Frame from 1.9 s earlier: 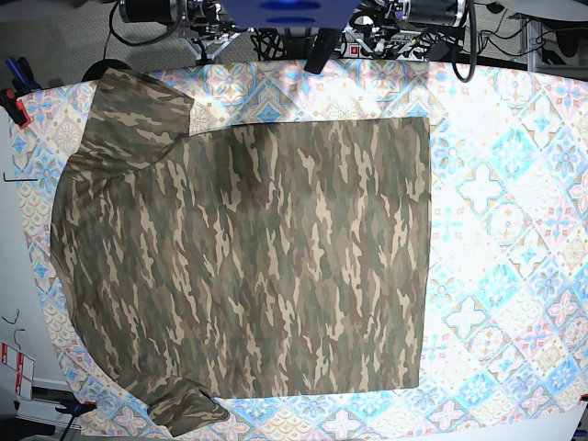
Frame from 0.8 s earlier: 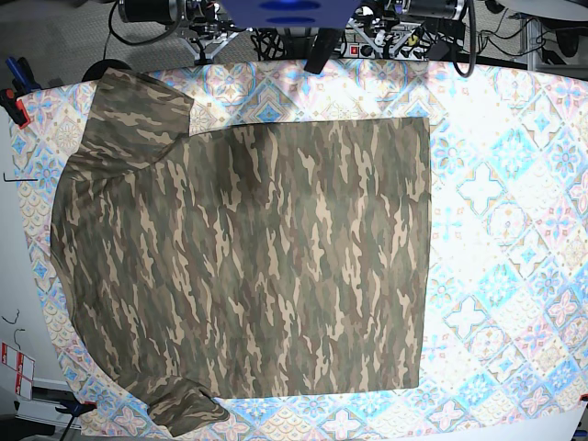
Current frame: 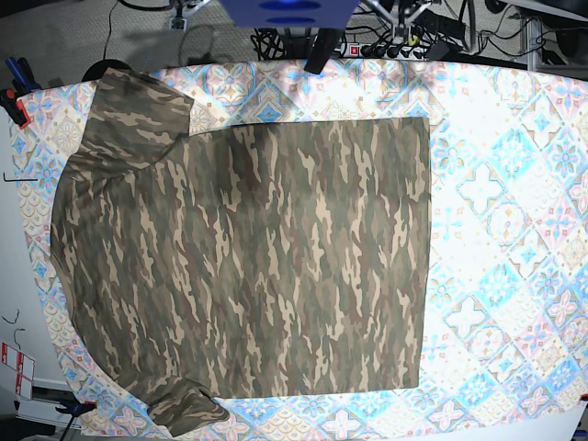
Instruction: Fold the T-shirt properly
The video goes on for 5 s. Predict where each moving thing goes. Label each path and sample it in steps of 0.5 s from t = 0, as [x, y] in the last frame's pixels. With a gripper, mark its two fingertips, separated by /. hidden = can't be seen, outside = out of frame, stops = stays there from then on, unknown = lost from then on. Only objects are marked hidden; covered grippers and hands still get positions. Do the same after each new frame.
robot's left gripper: [386, 8]/[385, 8] [390, 3]/[390, 3] [384, 0]/[383, 0] [395, 35]/[395, 35] [403, 51]/[402, 51] [412, 118]/[412, 118] [452, 134]/[451, 134] [458, 141]/[458, 141] [459, 142]/[459, 142] [464, 142]/[464, 142] [461, 147]/[454, 147]
robot's right gripper: outside outside outside outside [153, 8]/[152, 8] [131, 73]/[131, 73] [112, 117]/[112, 117] [114, 129]/[88, 126] [123, 111]/[99, 104] [140, 118]/[116, 112] [167, 118]/[148, 115]

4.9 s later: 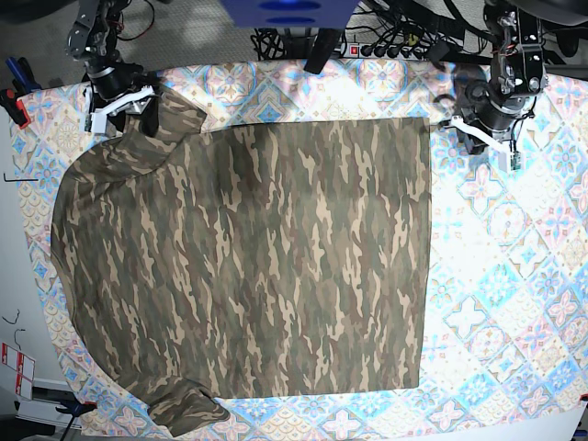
camouflage T-shirt: [243, 256] [243, 256] [243, 256] [241, 255] [239, 243] [243, 224] [251, 224] [255, 240] [259, 259] [262, 270] [265, 275]
robot's left gripper: [465, 148]/[465, 148] [445, 139]/[419, 138] [388, 152]/[367, 147] [347, 135]/[343, 133] [352, 103]/[351, 102] [367, 78]/[366, 78] [384, 89]/[383, 88] [397, 116]/[396, 115] [414, 154]/[413, 154] [410, 180]/[409, 180] [424, 201]/[423, 200]
robot's right gripper: [167, 118]/[147, 116] [166, 116]/[147, 115] [167, 110]/[148, 109] [153, 105]/[151, 104] [125, 91]/[123, 91] [116, 91]/[115, 91] [112, 113]/[111, 113] [108, 129]/[106, 129] [105, 173]/[104, 173] [101, 215]/[100, 215] [118, 251]/[117, 251]

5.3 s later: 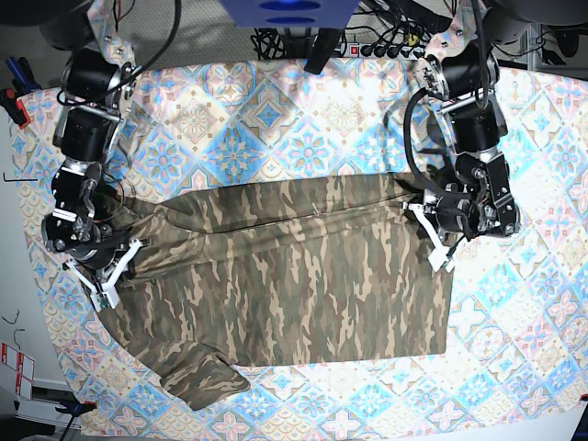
robot's left gripper: [414, 205]/[413, 205] [414, 217]/[413, 217] [424, 221]/[405, 219] [437, 246]/[416, 244] [456, 244]/[434, 241] [462, 217]/[439, 212] [463, 213]/[441, 208] [462, 208]/[439, 203] [462, 208]/[440, 203] stops
robot's right gripper: [126, 263]/[125, 263] [133, 284]/[132, 284] [136, 294]/[116, 301] [123, 312]/[101, 319] [95, 276]/[63, 279] [82, 230]/[47, 231] [80, 187]/[48, 182] [68, 183]/[34, 177] [102, 194]/[70, 186] [97, 197]/[66, 187] [120, 220]/[92, 210]

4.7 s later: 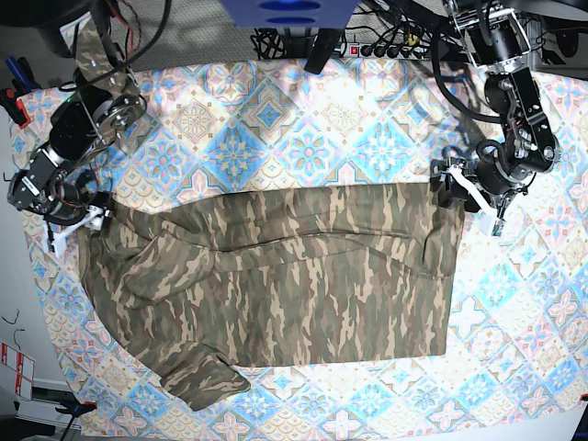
camouflage T-shirt: [266, 282] [266, 282] [266, 282] [265, 282] [263, 281] [258, 275] [250, 252] [239, 217] [235, 198] [232, 191] [230, 187]
robot's left gripper: [462, 203]/[440, 198] [466, 205]/[444, 200] [464, 237]/[434, 229] [459, 207]/[430, 203] [410, 215]/[386, 210] [391, 188]/[388, 187] [394, 165]/[392, 164] [398, 125]/[396, 124] [403, 108]/[401, 107] [414, 111]/[399, 105] [424, 114]/[407, 108]
robot's right gripper: [109, 207]/[80, 197] [118, 218]/[94, 210] [112, 209]/[98, 206] [115, 209]/[97, 204] [111, 208]/[99, 206] [104, 199]/[102, 199] [76, 163]/[74, 162] [58, 110]/[56, 109] [58, 98]/[55, 98] [55, 92]/[39, 91] [40, 111]/[22, 110]

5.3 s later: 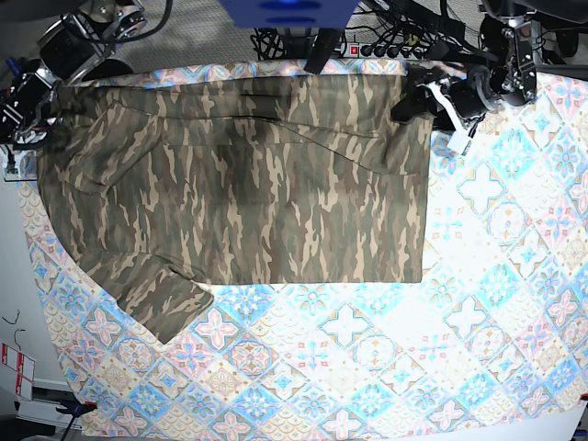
robot's left gripper: [427, 116]/[409, 110] [472, 118]/[449, 107] [474, 185]/[448, 172] [462, 212]/[437, 200] [462, 212]/[436, 200] [461, 198]/[435, 186] [460, 185]/[435, 173] [469, 190]/[444, 178] [454, 249]/[431, 243] [408, 257]/[387, 256] [374, 244]/[360, 242]
robot's right gripper: [39, 111]/[19, 110] [14, 135]/outside [17, 191]/outside [71, 265]/[40, 271] [131, 285]/[105, 292] [99, 279]/[73, 282] [95, 243]/[69, 245] [125, 239]/[99, 244] [127, 238]/[101, 243] [126, 237]/[100, 242] [106, 241]/[80, 239]

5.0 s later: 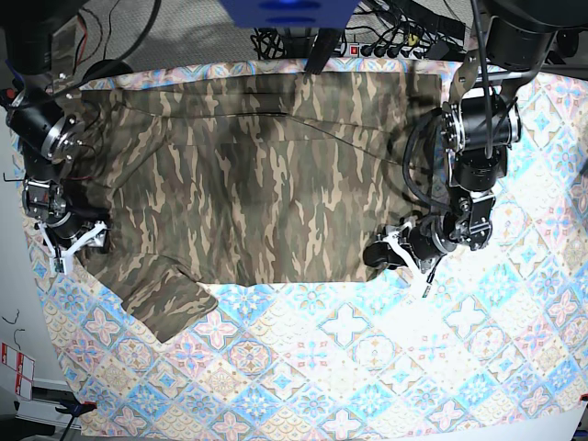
camouflage T-shirt: [231, 186] [231, 186] [231, 186] [233, 186] [233, 186] [228, 186] [223, 184] [221, 183] [219, 182] [221, 176] [223, 168]
robot's left gripper: [374, 244]/[360, 242] [371, 233]/[362, 232] [374, 223]/[366, 222] [375, 222]/[367, 221] [376, 228]/[369, 225] [376, 232]/[368, 229] [369, 240]/[361, 236] [355, 257]/[333, 248] [340, 239]/[339, 239] [389, 233]/[388, 233] [410, 214]/[409, 213]
robot's right gripper: [106, 241]/[80, 239] [102, 250]/[76, 249] [91, 248]/[65, 247] [126, 236]/[103, 238] [112, 238]/[110, 238] [84, 229]/[82, 229] [76, 224]/[74, 224] [77, 221]/[75, 221] [74, 225]/[72, 225] [79, 217]/[77, 217] [44, 201]/[43, 201]

